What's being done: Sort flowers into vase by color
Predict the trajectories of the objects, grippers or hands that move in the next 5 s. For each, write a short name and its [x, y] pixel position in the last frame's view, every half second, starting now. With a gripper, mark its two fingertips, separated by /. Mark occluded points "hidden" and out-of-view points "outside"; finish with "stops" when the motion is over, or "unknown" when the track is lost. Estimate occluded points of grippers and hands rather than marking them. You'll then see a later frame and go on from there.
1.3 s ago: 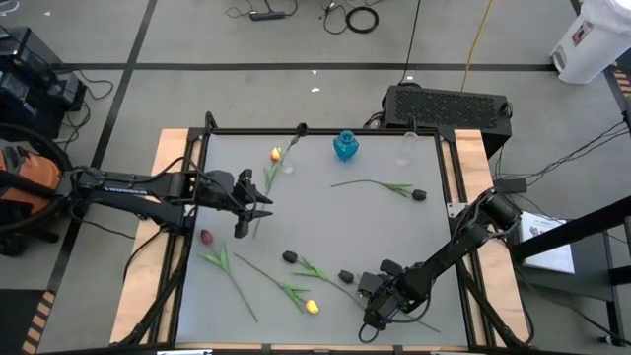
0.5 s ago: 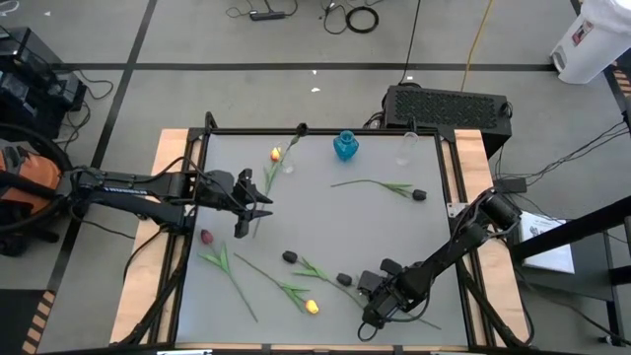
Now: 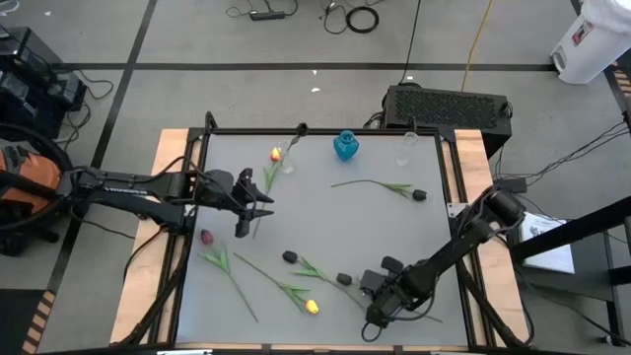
black tulip: [380, 295] [364, 263] [349, 230] [333, 198] [329, 204] [348, 205] [335, 214] [319, 210] [316, 210] stops
robot's left gripper: [273, 202]/[273, 212] [279, 197]/[278, 208] [283, 188]/[283, 199] [284, 187]/[284, 199] [291, 196]/[290, 208] [293, 194]/[292, 207] [309, 204]/[307, 216] [312, 208]/[309, 220] [312, 208]/[309, 220] [311, 207]/[309, 220] [319, 205]/[316, 218]
robot's right gripper: [372, 293]/[372, 292] [363, 257]/[363, 257] [350, 214]/[350, 214] [328, 195]/[328, 195] [324, 207]/[324, 207] [350, 213]/[350, 212] [334, 220]/[334, 220] [319, 216]/[319, 216] stops

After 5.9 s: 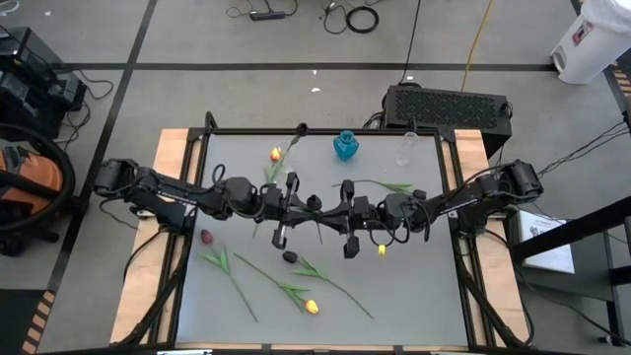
black tulip: [313, 210] [307, 208] [297, 201] [260, 172] [238, 135] [253, 123] [266, 113] [268, 116] [270, 121] [272, 136] [271, 145]
robot's left gripper: [321, 214]/[321, 215] [321, 215]/[321, 215] [306, 202]/[306, 203] [270, 171]/[270, 171] [250, 129]/[250, 130] [266, 109]/[266, 109] [272, 106]/[272, 107] [274, 110]/[274, 111] [274, 111]/[277, 118] [273, 120]/[277, 128] [271, 135]/[274, 143]
robot's right gripper: [314, 217]/[314, 217] [314, 219]/[314, 216] [315, 230]/[315, 220] [317, 241]/[315, 230] [317, 248]/[316, 238] stops

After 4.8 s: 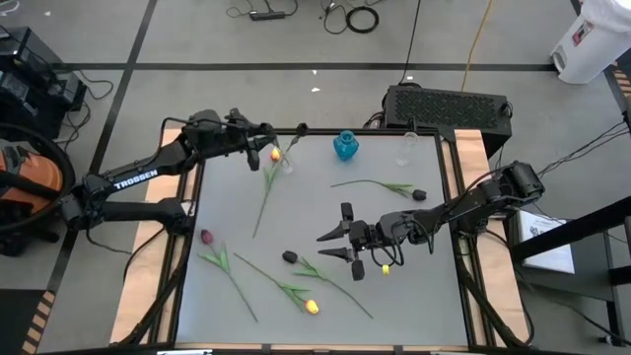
robot's left gripper: [272, 129]/[275, 137] [267, 136]/[271, 144] [249, 145]/[253, 152] [236, 169]/[239, 176] [244, 187]/[246, 195] [255, 209]/[254, 218] [253, 220]/[252, 229] [259, 227]/[258, 237] [265, 232]/[264, 242] stops
robot's right gripper: [318, 251]/[317, 241] [318, 251]/[317, 241] [318, 251]/[317, 241] [320, 257]/[319, 247] [327, 268]/[326, 258] [320, 281]/[320, 272] [314, 275]/[316, 267] [317, 276]/[319, 268] [318, 279]/[320, 271] [319, 277]/[320, 273] [319, 274]/[319, 273]

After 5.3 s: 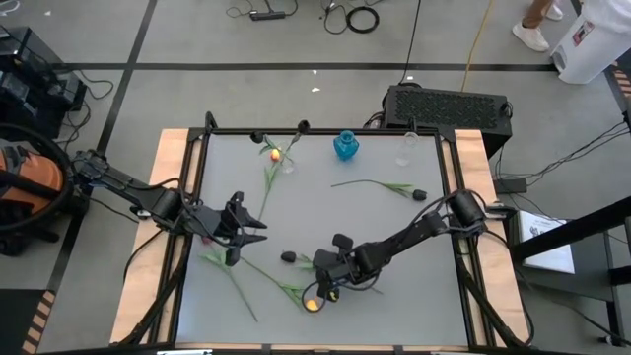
black tulip: [323, 268] [327, 238] [356, 217] [390, 198] [385, 208] [371, 211] [351, 213] [327, 214] [314, 212] [314, 217] [314, 219]
robot's left gripper: [267, 228]/[266, 238] [268, 227]/[268, 237] [268, 227]/[268, 237] [268, 227]/[268, 237] [270, 220]/[271, 231] [275, 217]/[275, 228] [296, 213]/[297, 225] [308, 207]/[308, 219] stops
robot's right gripper: [321, 266]/[321, 266] [329, 239]/[329, 239] [358, 214]/[358, 214] [396, 200]/[396, 200] [390, 211]/[390, 211] [366, 223]/[366, 223] [350, 211]/[350, 211] [323, 213]/[323, 213] [312, 211]/[312, 211] [314, 221]/[314, 221] [313, 220]/[313, 220]

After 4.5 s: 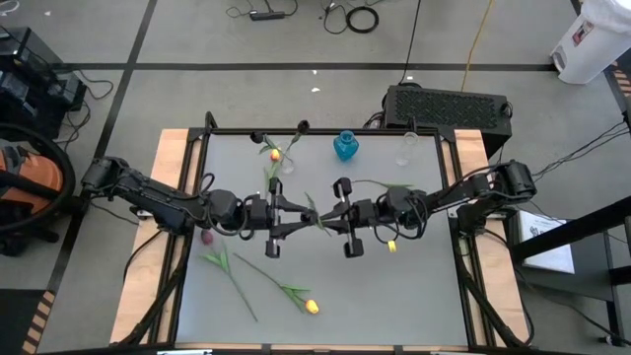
black tulip: [314, 217] [314, 219] [313, 219] [312, 217] [309, 214] [290, 199] [252, 172] [219, 139] [206, 115] [212, 100] [240, 99]
robot's left gripper: [311, 210]/[311, 222] [311, 211]/[310, 223] [316, 211]/[316, 223] [316, 216]/[316, 218] [315, 216]/[315, 217] [297, 198]/[297, 198] [256, 170]/[256, 170] [223, 134]/[223, 134] [209, 111]/[209, 111] [218, 95]/[218, 95] [245, 88]/[245, 88]
robot's right gripper: [314, 221]/[314, 221] [313, 220]/[313, 220] [313, 220]/[313, 220] [312, 221]/[312, 221] [313, 223]/[312, 217] [312, 225]/[311, 214] [311, 231]/[310, 220] [313, 238]/[311, 228] stops

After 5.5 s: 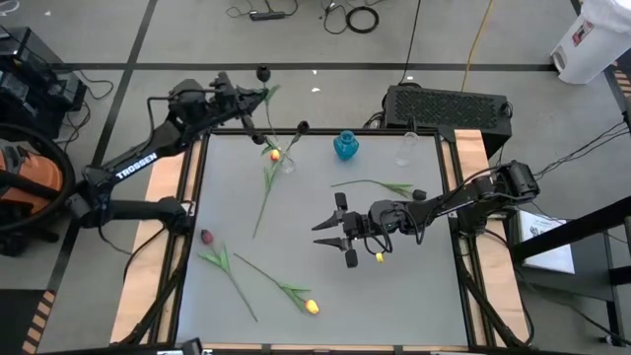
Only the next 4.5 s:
black tulip: [267, 98] [270, 99] [272, 102] [272, 103] [272, 104] [272, 104] [277, 114] [278, 119] [279, 121] [283, 124]
robot's left gripper: [268, 92]/[268, 92] [270, 92]/[270, 92] [272, 96]/[272, 96] [272, 98]/[272, 99] [272, 98]/[272, 99] [272, 97]/[272, 99] [271, 97]/[274, 104] [271, 101]/[274, 108] [271, 102]/[274, 109] [264, 105]/[268, 115]

